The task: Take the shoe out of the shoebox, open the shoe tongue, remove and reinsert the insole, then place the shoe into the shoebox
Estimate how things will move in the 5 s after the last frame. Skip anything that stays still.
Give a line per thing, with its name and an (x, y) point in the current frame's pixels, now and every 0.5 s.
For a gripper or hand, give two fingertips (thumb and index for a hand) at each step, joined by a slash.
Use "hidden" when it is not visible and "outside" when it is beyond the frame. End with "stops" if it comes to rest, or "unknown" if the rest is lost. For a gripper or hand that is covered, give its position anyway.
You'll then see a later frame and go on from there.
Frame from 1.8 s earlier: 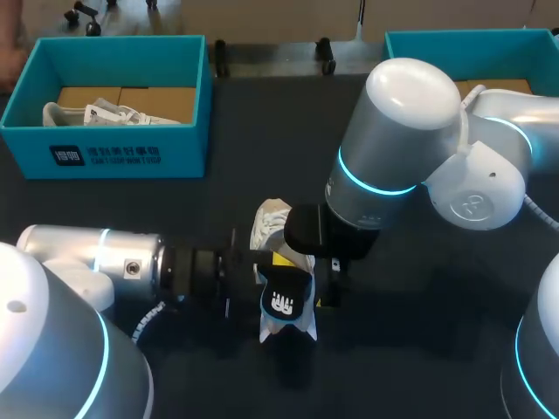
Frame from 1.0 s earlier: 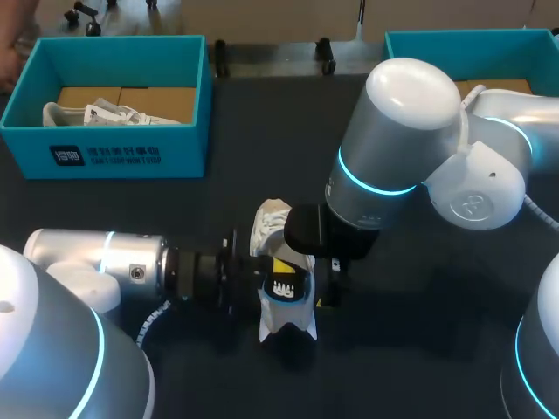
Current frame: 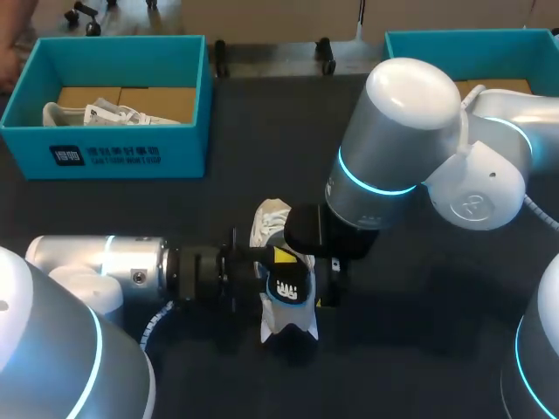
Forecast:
black insole with blue edge: (286, 270) (284, 269) (284, 265) (285, 264) (285, 264) (284, 262) stops
human hand: (19, 74)/(9, 89) (19, 74)/(9, 89) (19, 74)/(9, 89) (19, 74)/(9, 89) (18, 55)/(7, 72) outside outside outside outside outside outside
robot's left gripper: (296, 262)/(295, 279) (297, 277)/(296, 281) (294, 267)/(294, 270) (297, 266)/(297, 271) (297, 269)/(296, 279) (295, 276)/(295, 279) (295, 265)/(295, 268) (294, 272)/(294, 278) (291, 278)/(291, 281) (292, 266)/(292, 270) (292, 265)/(291, 281)

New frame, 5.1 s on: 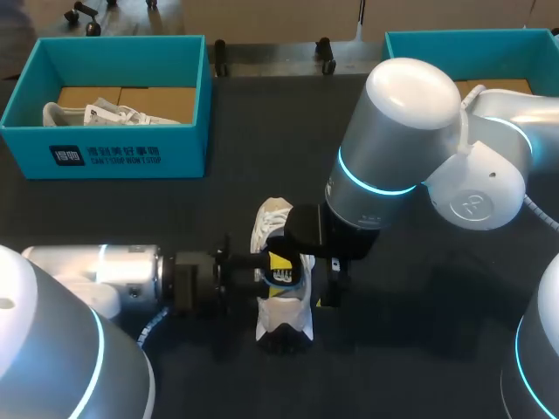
robot's left gripper: (291, 267)/(290, 282) (286, 277)/(286, 280) (292, 270)/(291, 283) (283, 269)/(280, 287) (268, 270)/(263, 290) (245, 271)/(237, 289) (225, 263)/(214, 277) (191, 266)/(190, 267) (185, 261)/(185, 261) (199, 251)/(198, 252) (220, 259)/(219, 259)
robot's right gripper: (324, 305)/(321, 261) (324, 305)/(321, 261) (324, 305)/(321, 261) (324, 305)/(321, 261) (324, 305)/(321, 261) (341, 306)/(337, 262) (382, 302)/(376, 257) (390, 304)/(383, 258) stops

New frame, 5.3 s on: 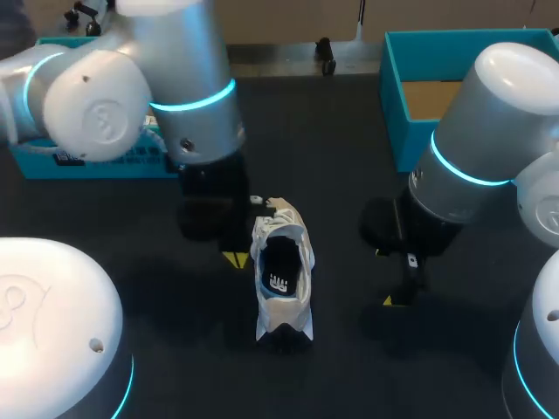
robot's left gripper: (242, 263)/(241, 263) (248, 264)/(247, 264) (253, 281)/(252, 281) (262, 290)/(261, 290) (267, 288)/(266, 288) (267, 290)/(266, 290) (268, 294)/(267, 294) (270, 301)/(269, 301) (287, 299)/(286, 299) (274, 303)/(273, 302) (278, 310)/(277, 310)

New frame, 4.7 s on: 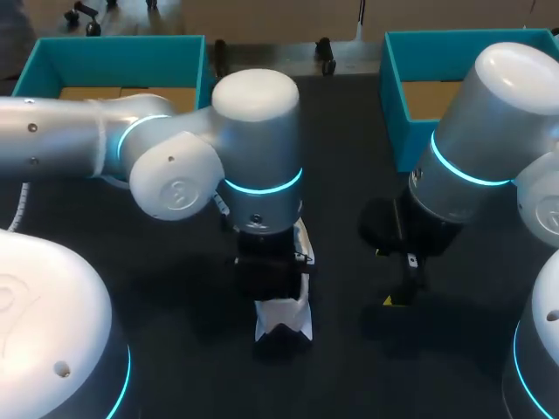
robot's left gripper: (274, 307)/(273, 307) (284, 308)/(283, 308) (279, 309)/(279, 309) (285, 301)/(284, 301) (284, 289)/(283, 289) (275, 296)/(274, 296) (277, 302)/(276, 302) (283, 300)/(282, 300) (282, 280)/(281, 280) (286, 277)/(277, 278) (294, 275)/(264, 279)

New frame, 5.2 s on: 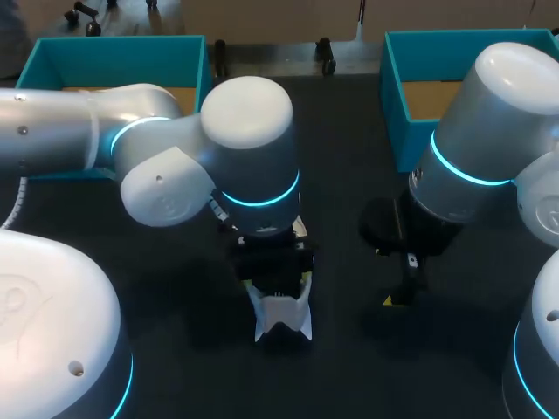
robot's left gripper: (299, 275)/(256, 281) (303, 271)/(254, 278) (302, 266)/(254, 276) (300, 260)/(254, 270) (305, 259)/(257, 266) (309, 253)/(261, 258) (306, 251)/(258, 255) (307, 244)/(259, 248) (308, 229)/(260, 234) (306, 192)/(261, 201) (297, 189)/(274, 193)

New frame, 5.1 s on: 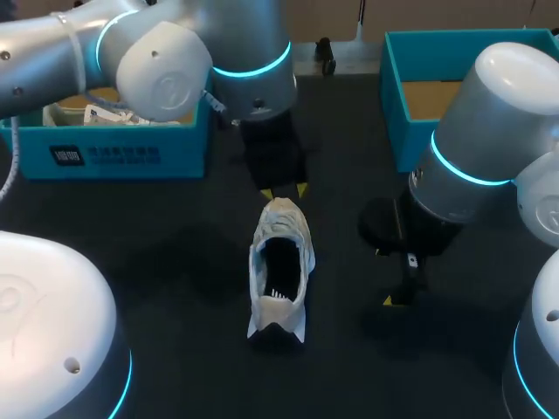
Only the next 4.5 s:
robot's left gripper: (297, 192)/(274, 196) (294, 200)/(273, 203) (289, 217)/(271, 219) (284, 245)/(269, 246) (280, 245)/(264, 246) (284, 265)/(269, 264) (286, 249)/(271, 249) (293, 260)/(278, 260) (286, 254)/(247, 260) (289, 254)/(241, 274)
robot's right gripper: (390, 303)/(383, 258) (395, 301)/(390, 256) (425, 300)/(423, 256) (431, 302)/(428, 258) stops

